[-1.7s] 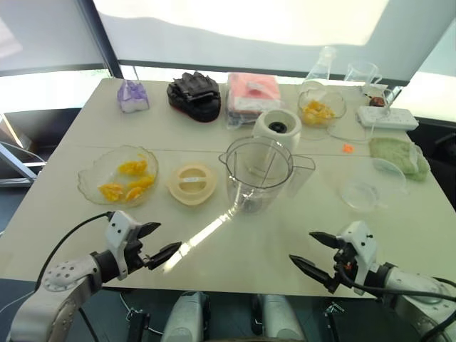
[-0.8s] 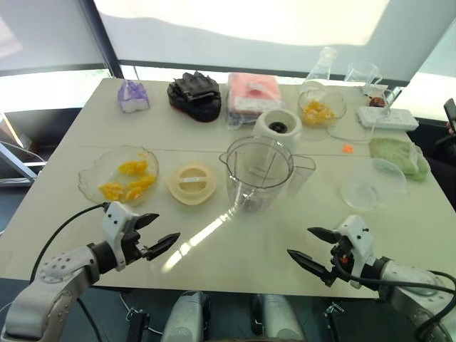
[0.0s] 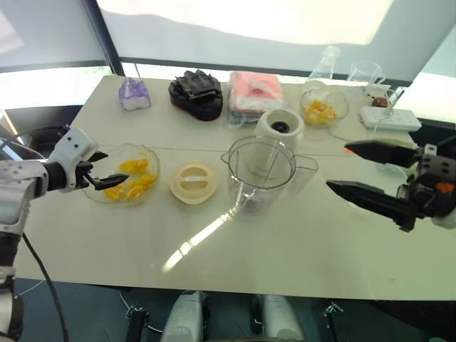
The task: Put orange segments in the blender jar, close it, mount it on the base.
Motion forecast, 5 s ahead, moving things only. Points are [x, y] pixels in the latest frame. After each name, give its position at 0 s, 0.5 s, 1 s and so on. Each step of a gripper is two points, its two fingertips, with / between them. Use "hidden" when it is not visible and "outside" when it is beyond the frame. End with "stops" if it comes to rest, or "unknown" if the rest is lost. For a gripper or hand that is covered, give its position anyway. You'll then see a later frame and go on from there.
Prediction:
orange segment: [141, 183] [144, 181] [147, 179] [155, 161] [174, 116] [194, 71] [247, 124] [254, 187] [248, 200] [245, 200] [242, 201]
left gripper: [108, 155]/[129, 176] [125, 164]/[140, 180] [141, 173]/[152, 185] [152, 158]/[158, 164] [170, 112]/[174, 117] [187, 66]/[191, 70] [246, 114]/[249, 118] [270, 124]/[271, 139] [253, 129]/[254, 154] [234, 160]/[236, 186] [234, 168]/[239, 194]
right gripper: [344, 145]/[326, 182] [330, 150]/[309, 185] [316, 155]/[293, 188] [319, 154]/[295, 185] [322, 162]/[298, 190] [324, 170]/[301, 194] [330, 177]/[304, 198] [336, 181]/[309, 199] [369, 194]/[336, 205] [407, 204]/[373, 210] [416, 199]/[389, 204]

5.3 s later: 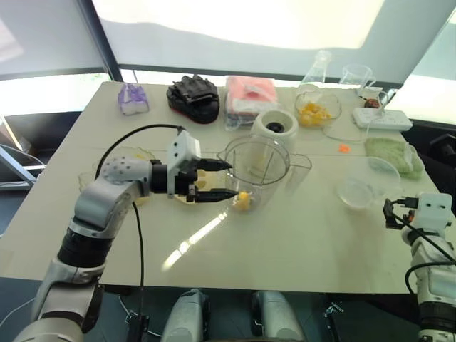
clear plastic measuring cup: [368, 183] [368, 182] [367, 180] [356, 163] [333, 135] [311, 108] [294, 122] [289, 125] [289, 122] [306, 112] [376, 115]
left gripper: [232, 167]/[239, 192] [223, 166]/[229, 193] [212, 165]/[216, 194] [204, 162]/[209, 190] [196, 158]/[202, 184] [187, 153]/[195, 178] [189, 152]/[196, 176] [190, 150]/[197, 175] [192, 148]/[199, 172] [199, 147]/[206, 172] [220, 148]/[224, 175]
right gripper: [413, 195]/[387, 199] [408, 190]/[386, 193] [402, 184]/[386, 187] [384, 160]/[378, 162] [362, 121]/[358, 124] [341, 83]/[338, 87] [314, 85]/[311, 90] [306, 79]/[304, 87] [309, 78]/[307, 86] [335, 88]/[331, 94] [409, 126]/[403, 129]

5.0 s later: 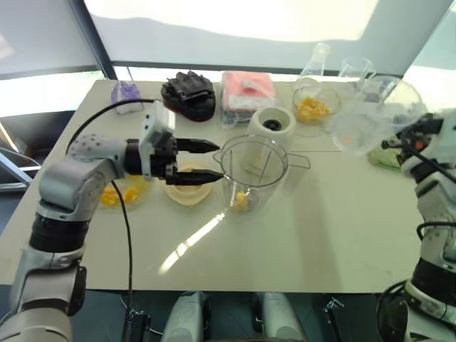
clear plastic measuring cup: [376, 115] [392, 168] [379, 180] [377, 181] [378, 182] [379, 184] [385, 188] stops
beige blender lid: [189, 184] [187, 185] [187, 185] [187, 185] [188, 184] [190, 183] [195, 182] [191, 187] [193, 187] [207, 139] [234, 100]
left gripper: [220, 148]/[224, 175] [208, 155]/[215, 180] [201, 155]/[209, 177] [199, 152]/[209, 174] [172, 150]/[183, 169] [187, 155]/[192, 173] [188, 171]/[190, 190] [195, 175]/[197, 194] [196, 179]/[197, 188] [209, 131]/[212, 141] [236, 91]/[239, 104]
right gripper: [409, 126]/[403, 129] [418, 175]/[411, 178] [407, 186]/[396, 188] [413, 196]/[388, 199] [410, 224]/[373, 220] [375, 214]/[338, 222] [335, 199]/[305, 209] [333, 200]/[304, 209] [332, 195]/[302, 203] [336, 192]/[306, 198] [338, 182]/[307, 186]

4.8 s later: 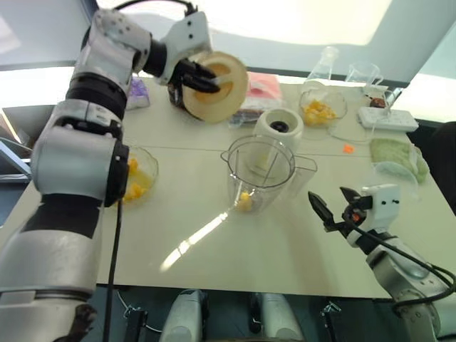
orange segment: [245, 202] [242, 202] [241, 202] [243, 200] [244, 201] [244, 203] [244, 205] [247, 207] [250, 207] [255, 208] [255, 209]
clear plastic measuring cup: [385, 188] [381, 186] [380, 185] [382, 186] [383, 187] [382, 187] [382, 188] [384, 191] [386, 195] [391, 197] [393, 199]
beige blender lid: [214, 86] [264, 122] [261, 147] [252, 156] [254, 160] [257, 163] [259, 166] [262, 167] [265, 167] stops
clear blender jar: [259, 176] [255, 176] [253, 175] [252, 174] [253, 176] [254, 178] [256, 180] [259, 181] [262, 183] [266, 183] [266, 184]
left gripper: [217, 77]/[220, 90] [265, 112]/[266, 124] [266, 137]/[264, 150] [258, 147]/[255, 160] [260, 151]/[256, 164] [263, 155]/[260, 167] [264, 158]/[262, 171] [266, 158]/[266, 170] [269, 158]/[270, 168] [272, 158]/[275, 168] [271, 157]/[274, 167]
right gripper: [340, 187]/[309, 191] [336, 174]/[304, 180] [333, 175]/[300, 179] [326, 174]/[294, 178] [315, 169]/[285, 177] [303, 171]/[282, 179] [298, 175]/[286, 181] [298, 176]/[289, 182] [299, 176]/[291, 182] [302, 176]/[294, 182] [302, 177]/[294, 183]

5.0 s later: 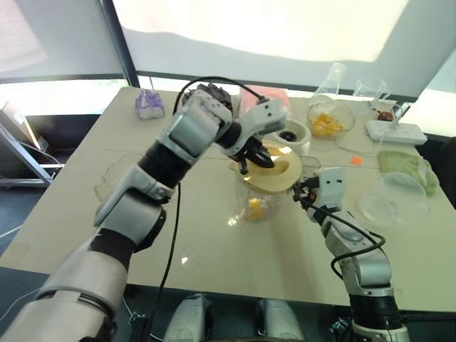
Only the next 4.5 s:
orange segment: [255, 209] [255, 208] [254, 208] [263, 202] [297, 158] [302, 129] [290, 115] [288, 120] [286, 125] [284, 125]
clear plastic measuring cup: [393, 199] [393, 196] [394, 192] [393, 190] [394, 191] [390, 189] stops
beige blender lid: [268, 167] [269, 168] [270, 169] [287, 156] [345, 81] [341, 45] [322, 35] [317, 47] [313, 54] [312, 53]
clear blender jar: [266, 184] [266, 184] [266, 184] [280, 175] [325, 116] [324, 87] [308, 77] [304, 85] [301, 89] [299, 89]
left gripper: [271, 157]/[274, 167] [282, 135]/[284, 155] [294, 112]/[294, 143] [221, 122]/[232, 142] [201, 152]/[216, 165] [213, 152]/[229, 169] [208, 145]/[225, 164] [205, 145]/[222, 164] stops
right gripper: [302, 177]/[294, 183] [306, 177]/[297, 183] [309, 177]/[301, 182] [326, 171]/[317, 178] [378, 113]/[368, 120] [365, 84]/[358, 90] [345, 74]/[338, 80] [342, 83]/[335, 89] [340, 87]/[333, 93] [340, 88]/[332, 94]

